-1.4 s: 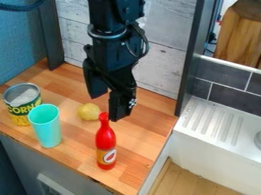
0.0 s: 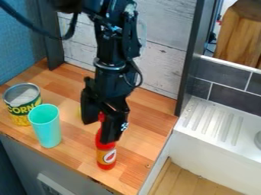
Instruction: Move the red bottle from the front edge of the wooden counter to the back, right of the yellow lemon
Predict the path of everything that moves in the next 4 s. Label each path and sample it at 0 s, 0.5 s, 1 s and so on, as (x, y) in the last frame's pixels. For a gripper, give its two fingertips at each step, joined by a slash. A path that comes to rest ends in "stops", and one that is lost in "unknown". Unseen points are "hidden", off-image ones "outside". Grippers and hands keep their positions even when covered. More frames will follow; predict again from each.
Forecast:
red bottle: (106, 144) (106, 144) (103, 142) (113, 122) (123, 101) (130, 96) stops
black robot gripper: (88, 123)/(106, 142) (91, 124)/(101, 135) (86, 121)/(95, 129) (98, 102)/(107, 108) (110, 83)/(119, 88) (120, 79)/(128, 83) (98, 83)/(111, 91) (69, 86)/(88, 100) (40, 89)/(64, 109)

